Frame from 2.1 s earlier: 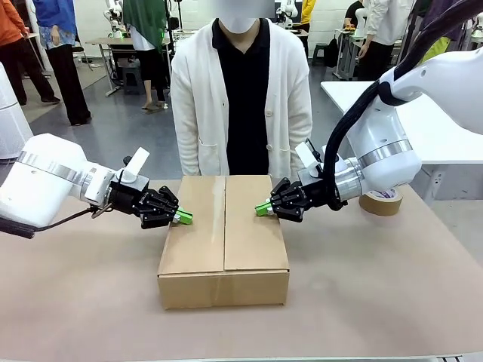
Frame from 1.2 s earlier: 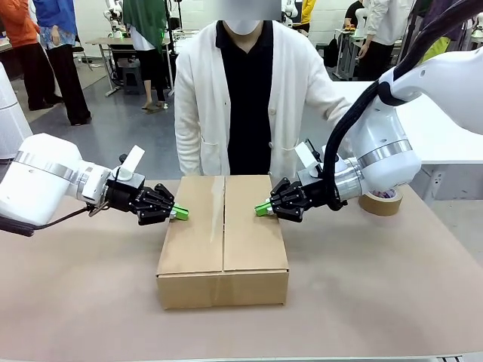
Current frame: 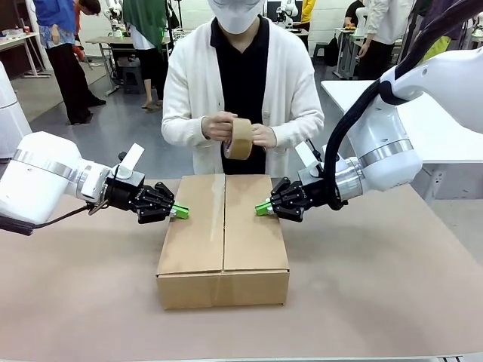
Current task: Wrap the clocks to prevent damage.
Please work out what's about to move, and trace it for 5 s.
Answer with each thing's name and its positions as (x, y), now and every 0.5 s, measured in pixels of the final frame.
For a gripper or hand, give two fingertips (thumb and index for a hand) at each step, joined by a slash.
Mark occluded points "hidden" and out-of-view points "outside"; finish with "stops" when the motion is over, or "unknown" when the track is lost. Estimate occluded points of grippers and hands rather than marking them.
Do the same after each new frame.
brown packing tape roll: (239, 139) (229, 139) (241, 128) (241, 133) (238, 139) (234, 156) (229, 181) (228, 187) (221, 195) stops
hand on the left: (237, 115)/(235, 127) (215, 124)/(225, 115) (239, 119)/(248, 112) (237, 116)/(242, 116) (233, 121)/(240, 120) (227, 141)/(233, 142) (222, 167)/(222, 176) (219, 215)/(217, 222) (223, 269)/(225, 275) (224, 283)/(220, 293) (239, 264)/(228, 287)
hand on the right: (251, 127)/(244, 134) (229, 118)/(234, 128) (244, 115)/(239, 129) (246, 139)/(236, 144) (245, 144)/(229, 149) (238, 148)/(229, 158) (226, 159)/(236, 172) (225, 164)/(235, 177) (218, 182)/(235, 195) (218, 184)/(234, 198) (217, 173)/(231, 187)

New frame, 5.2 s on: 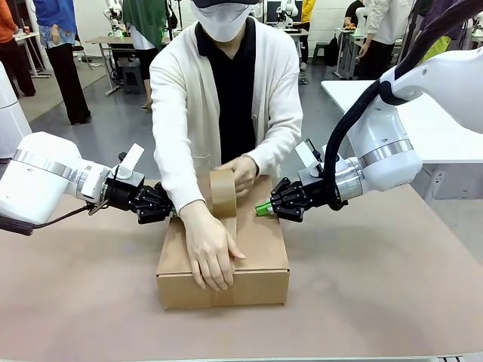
brown packing tape roll: (223, 193) (223, 179) (222, 169) (219, 159) (221, 161) (224, 170) (225, 178) (266, 165) (382, 192) (387, 196) (387, 196)
hand on the left: (244, 257)/(232, 284) (244, 257)/(232, 284) (245, 257)/(232, 284) (246, 255)/(232, 284) (247, 253)/(232, 284) (246, 233)/(233, 260) (245, 198)/(235, 221) (233, 183)/(236, 192) (223, 178)/(229, 188) (219, 178)/(223, 186) (192, 177)/(189, 186)
hand on the right: (217, 169)/(230, 183) (221, 157)/(229, 169) (221, 147)/(228, 159) (217, 139)/(226, 152) (220, 148)/(228, 157) (222, 160)/(232, 167) (222, 167)/(234, 175) (260, 150)/(270, 161) (363, 180)/(377, 186) (359, 174)/(370, 182) outside

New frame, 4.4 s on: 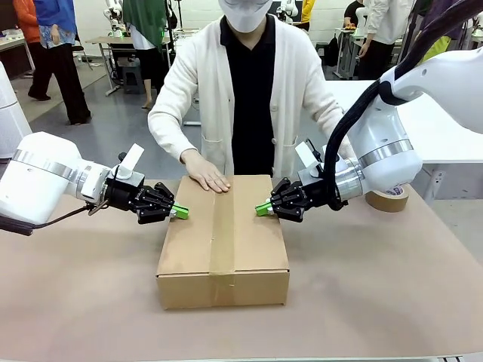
brown cardboard box: (224, 243) (224, 243) (224, 243) (224, 243) (224, 243) (224, 243) (224, 243) (227, 231) (254, 194) (302, 156) (339, 134)
hand on the left: (224, 178)/(230, 186) (197, 177)/(196, 186) outside outside outside outside (180, 165)/(181, 175) (183, 170)/(178, 187) (208, 142)/(201, 162) (251, 122)/(253, 141) (302, 113)/(312, 128)
hand on the right: (359, 174)/(370, 182) outside outside outside outside outside (279, 170)/(279, 185) (269, 168)/(278, 186) (276, 141)/(288, 158) (298, 117)/(305, 130) (317, 104)/(324, 113)
robot's left gripper: (188, 215)/(188, 215) (188, 215)/(188, 215) (188, 215)/(188, 215) (151, 185)/(151, 185) (92, 144)/(93, 143) (94, 146)/(94, 146) (94, 146)/(94, 145) (94, 146)/(94, 145) (90, 149)/(94, 141) (82, 151)/(93, 134) (78, 153)/(92, 132)
robot's right gripper: (256, 212)/(256, 212) (256, 212)/(256, 212) (256, 212)/(256, 212) (288, 179)/(288, 179) (355, 144)/(355, 144) (358, 148)/(358, 148) (359, 146)/(359, 146) (359, 146)/(359, 146) (357, 140)/(360, 153) (357, 138)/(362, 158) (359, 137)/(366, 161)

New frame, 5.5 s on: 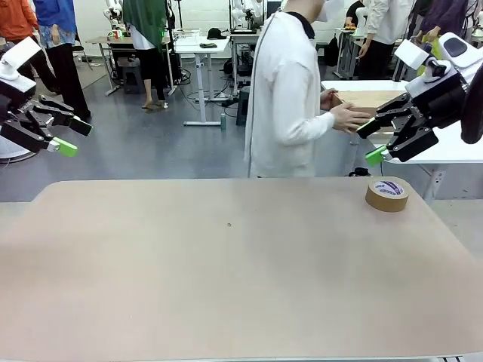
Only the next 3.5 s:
brown cardboard box: (377, 112) (396, 115) (405, 116) (413, 117) (422, 118) stops
hand on the left: (353, 105)/(371, 115) (376, 107)/(392, 118) (383, 109)/(400, 122) (391, 111)/(409, 126) (398, 113)/(417, 130) stops
hand on the right: (336, 90)/(342, 97) (354, 90)/(361, 97) (362, 93)/(369, 99) (371, 96)/(376, 102) (380, 98)/(384, 105) stops
robot's left gripper: (76, 153)/(91, 132) (30, 143)/(45, 125) outside/(3, 100) (20, 138)/(40, 125) (15, 133)/(34, 120) stops
robot's right gripper: (360, 137)/(367, 161) (391, 103)/(405, 129) (404, 127)/(418, 146) (398, 120)/(412, 140) stops

